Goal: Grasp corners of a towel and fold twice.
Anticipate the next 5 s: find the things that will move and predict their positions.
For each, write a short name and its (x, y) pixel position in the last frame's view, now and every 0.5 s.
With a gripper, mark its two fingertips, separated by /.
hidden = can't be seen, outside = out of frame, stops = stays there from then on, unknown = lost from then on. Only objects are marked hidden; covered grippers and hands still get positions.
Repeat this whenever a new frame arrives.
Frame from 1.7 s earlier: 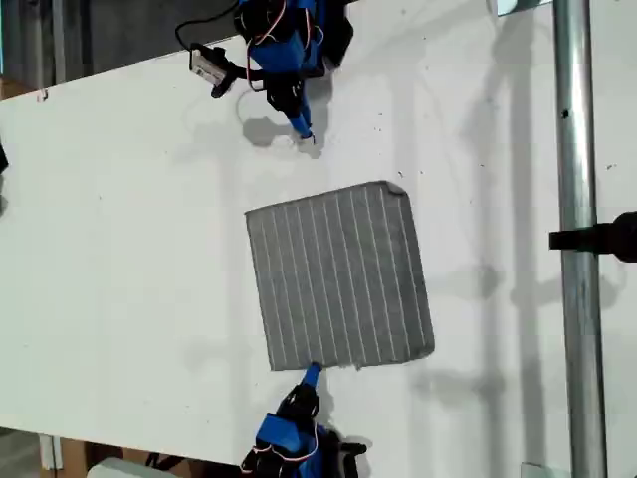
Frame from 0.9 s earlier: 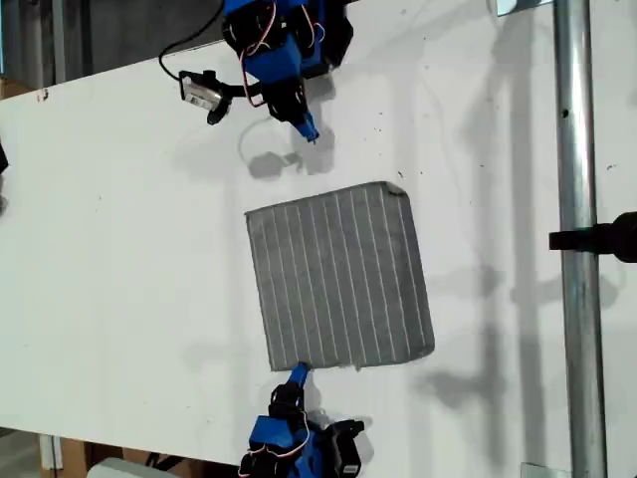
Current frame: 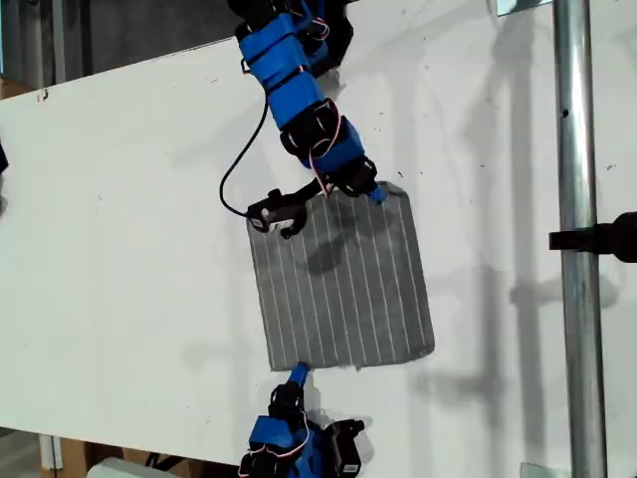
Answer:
robot's left gripper: (304, 365)/(304, 365) (304, 365)/(304, 365) (304, 365)/(304, 365) (303, 359)/(303, 359) (317, 363)/(317, 363) (370, 341)/(370, 341) (371, 348)/(393, 325) (393, 359)/(410, 338) (410, 347)/(426, 328) (418, 338)/(420, 335) (404, 353)/(405, 352)
robot's right gripper: (373, 196)/(364, 188) (378, 192)/(354, 169) (378, 192)/(359, 175) (378, 204)/(378, 204) (375, 207)/(375, 206) (374, 207)/(374, 207) (374, 208)/(373, 207) (374, 207)/(374, 207) (373, 209)/(373, 208) (369, 210)/(369, 210) (387, 202)/(387, 201)

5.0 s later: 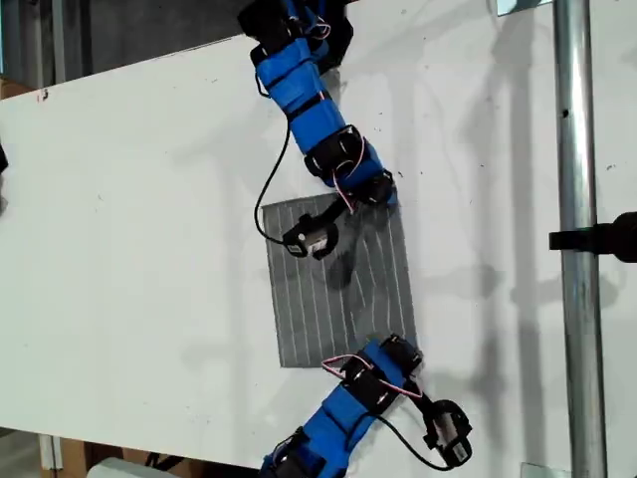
gray striped towel: (339, 281) (326, 275) (306, 270) (292, 272) (297, 272) (304, 270) (308, 269) stops
robot's left gripper: (404, 353)/(405, 352) (374, 346)/(375, 345) (301, 349)/(302, 348) (274, 351)/(274, 350) (305, 352)/(305, 351) (312, 358)/(319, 339) (302, 388)/(305, 371) (309, 384)/(308, 375) (315, 369)/(315, 369) (324, 365)/(324, 365) (328, 368)/(328, 367)
robot's right gripper: (387, 202)/(387, 201) (348, 215)/(348, 215) (279, 213)/(279, 213) (261, 210)/(260, 210) (306, 198)/(306, 198) (308, 177)/(293, 161) (286, 154)/(272, 127) (296, 169)/(283, 140) (288, 134)/(289, 103) (293, 148)/(297, 118) (297, 192)/(300, 161)

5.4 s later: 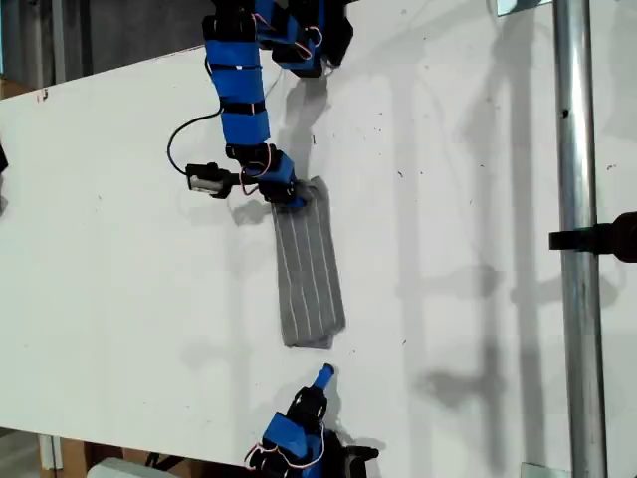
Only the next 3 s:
gray striped towel: (308, 263) (317, 222) (324, 192) (322, 213) (322, 219) stops
robot's right gripper: (297, 203)/(297, 200) (307, 118)/(307, 116) (299, 154)/(299, 153) (304, 227)/(304, 226) (295, 241)/(292, 222) (265, 182)/(265, 179) (301, 130)/(301, 130)

